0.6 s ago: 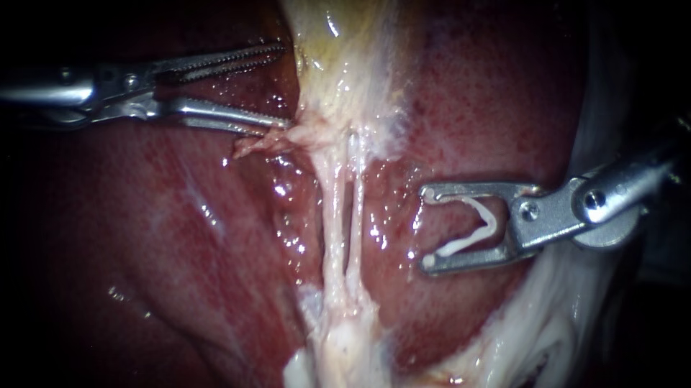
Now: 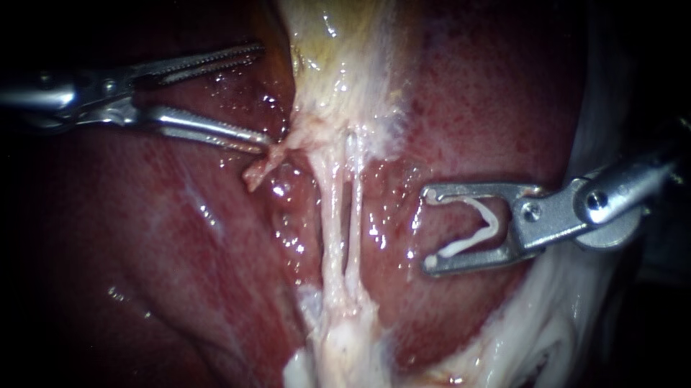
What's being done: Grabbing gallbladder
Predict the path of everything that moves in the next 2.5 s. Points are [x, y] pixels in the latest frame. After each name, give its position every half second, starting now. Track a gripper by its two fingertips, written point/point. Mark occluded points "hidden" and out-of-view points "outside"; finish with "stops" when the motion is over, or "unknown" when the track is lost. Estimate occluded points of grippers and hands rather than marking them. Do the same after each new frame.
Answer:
left gripper: [262, 50]/[271, 144] [252, 88]/[255, 197] [290, 83]/[294, 192] [288, 96]/[289, 167] [285, 109]/[285, 143] [283, 116]/[282, 128]

